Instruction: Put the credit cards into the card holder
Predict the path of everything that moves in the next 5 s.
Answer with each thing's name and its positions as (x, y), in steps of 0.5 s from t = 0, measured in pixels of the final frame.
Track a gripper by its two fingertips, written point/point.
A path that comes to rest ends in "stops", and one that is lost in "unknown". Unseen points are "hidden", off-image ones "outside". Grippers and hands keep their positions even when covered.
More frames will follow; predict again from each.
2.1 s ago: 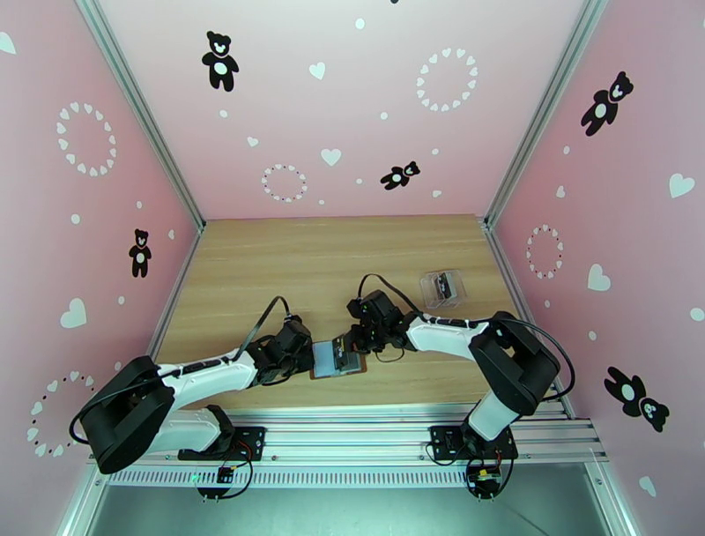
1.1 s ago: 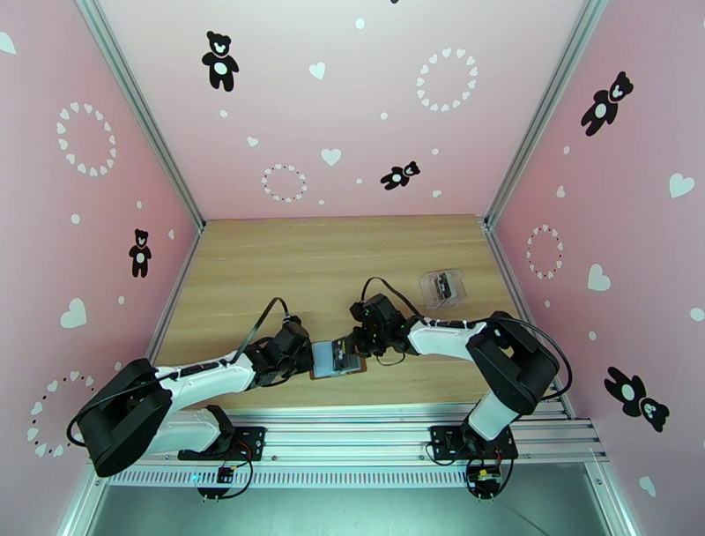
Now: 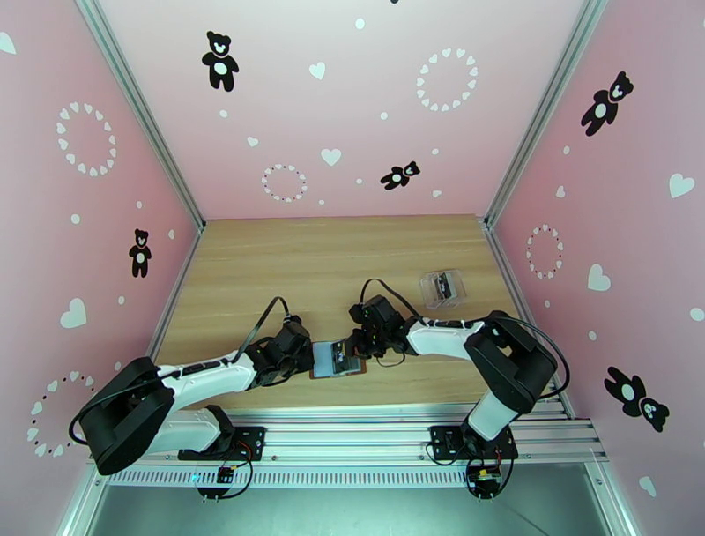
black credit card: (342, 356) (340, 357) (342, 357) (342, 357) (338, 357) (334, 357) (330, 358) (327, 360) (321, 361) stops
right gripper: (346, 350)/(347, 354) (345, 351)/(346, 355) (342, 351)/(343, 355) (340, 352)/(342, 356) (337, 352)/(338, 356) (334, 352)/(335, 356) stops

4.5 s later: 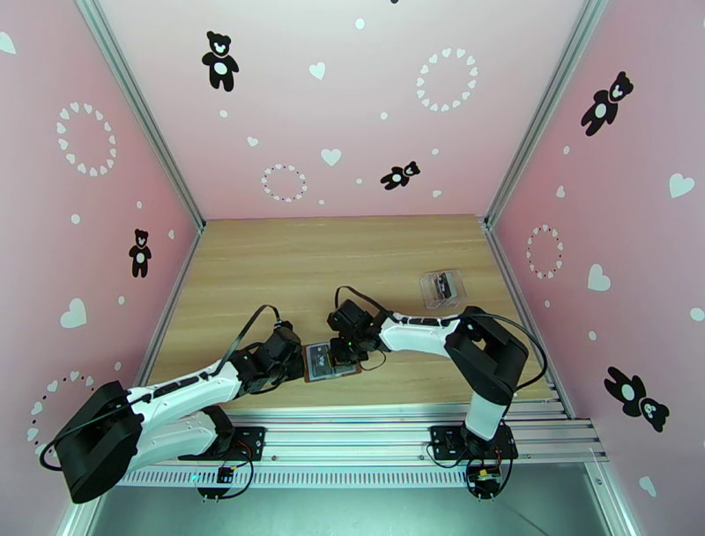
black credit card: (318, 361) (318, 360) (318, 359) (317, 358) (323, 357) (329, 355) (335, 354) (339, 355) stops
left gripper: (303, 366)/(303, 371) (303, 366)/(303, 371) (307, 360)/(308, 368) (311, 354)/(313, 366) (318, 352)/(320, 362) (325, 350)/(327, 358) (333, 349)/(334, 354) (333, 346)/(334, 352) (330, 347)/(331, 352) (318, 359)/(318, 364) (319, 359)/(319, 365)
right gripper: (332, 354)/(333, 361) (329, 353)/(331, 360) (329, 353)/(330, 359) (328, 353)/(329, 358) (333, 349)/(334, 355) (337, 346)/(338, 352) (342, 342)/(343, 349) (384, 303)/(385, 316) (423, 275)/(426, 289) (439, 287)/(449, 286) (439, 287)/(445, 286)

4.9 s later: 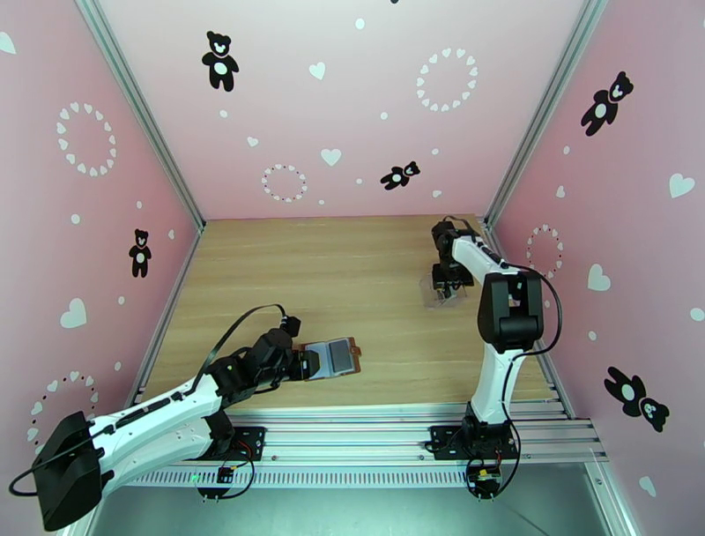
black credit card: (443, 287) (435, 284) (427, 282) (414, 285) (378, 311) (342, 337) (328, 350) (331, 354) (333, 357) (337, 350) (337, 351)
right gripper: (441, 288)/(447, 287) (434, 284)/(438, 285) (426, 280)/(428, 283) (414, 282)/(414, 286) (380, 308)/(381, 312) (346, 334)/(347, 337) (334, 346)/(335, 350) (335, 350)/(336, 354) (337, 353)/(338, 357) (340, 344)/(342, 349) (340, 345)/(342, 350)

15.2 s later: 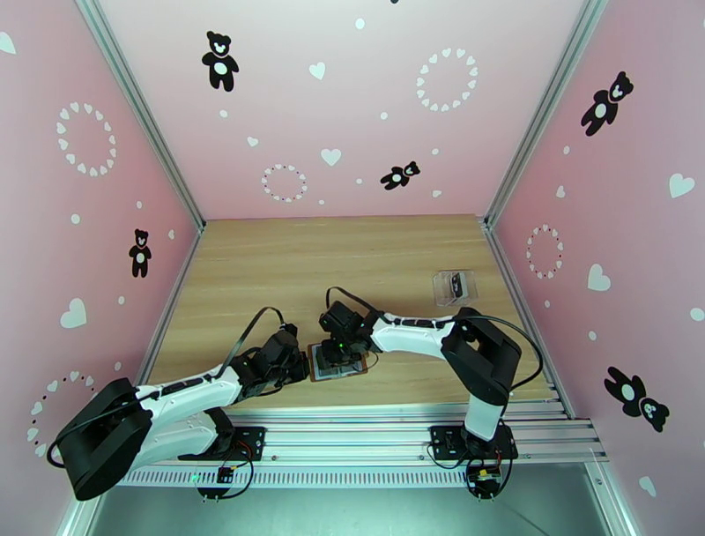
left gripper: (307, 366)/(307, 371) (305, 366)/(305, 371) (305, 365)/(305, 370) (305, 365)/(305, 369) (306, 362)/(307, 368) (310, 355)/(312, 367) (316, 352)/(318, 369) stops

